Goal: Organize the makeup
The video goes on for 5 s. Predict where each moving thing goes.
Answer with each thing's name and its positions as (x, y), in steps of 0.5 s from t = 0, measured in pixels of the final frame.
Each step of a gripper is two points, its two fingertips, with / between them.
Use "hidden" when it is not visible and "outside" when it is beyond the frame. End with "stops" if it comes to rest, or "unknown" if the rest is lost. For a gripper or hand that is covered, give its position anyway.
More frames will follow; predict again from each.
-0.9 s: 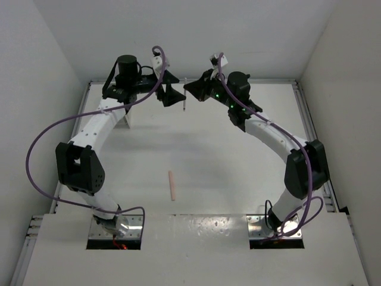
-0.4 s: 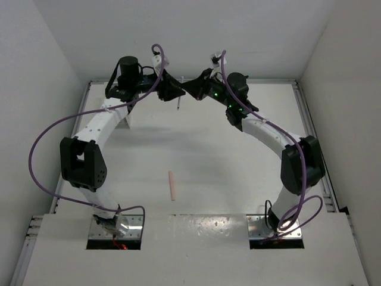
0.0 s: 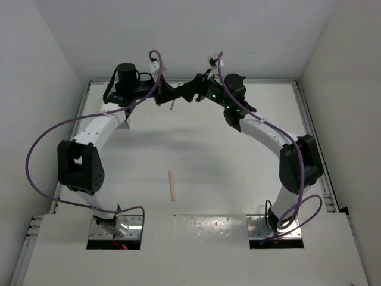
pink makeup stick: (171, 185) (171, 185) (171, 185) (171, 185) (171, 185) (171, 185) (176, 179) (191, 134) (170, 100) (160, 98) (153, 84)
robot's left gripper: (179, 93)/(179, 94) (110, 83)/(111, 83) (111, 90)/(111, 90) (106, 95)/(122, 101) (94, 76)/(113, 83) (100, 87)/(120, 91) (100, 97)/(121, 101) (118, 98)/(136, 107) (156, 102)/(163, 118) (163, 99)/(165, 102) (160, 89)/(161, 90)
robot's right gripper: (176, 89)/(183, 85) (184, 99)/(199, 93) (186, 119)/(202, 113) (189, 129)/(204, 121) (171, 150)/(185, 138) (166, 183)/(177, 173) (172, 179)/(172, 179) (188, 145)/(188, 145) (170, 86)/(170, 86) (158, 90)/(158, 90) (160, 89)/(170, 82)

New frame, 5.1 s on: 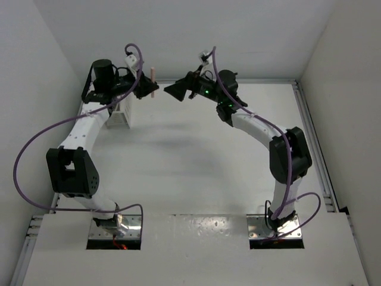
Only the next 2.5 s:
pink makeup stick: (152, 82) (122, 79) (117, 86) (119, 91) stops
robot's left gripper: (155, 84)/(157, 85) (113, 77)/(115, 78) (113, 83)/(118, 86) (101, 68)/(114, 74) (59, 80)/(79, 78) (76, 137)/(92, 130)
robot's right gripper: (166, 88)/(176, 82) (189, 101)/(201, 98) (190, 103)/(203, 101) (196, 109)/(210, 107) (236, 143)/(255, 145) (249, 169)/(270, 172)

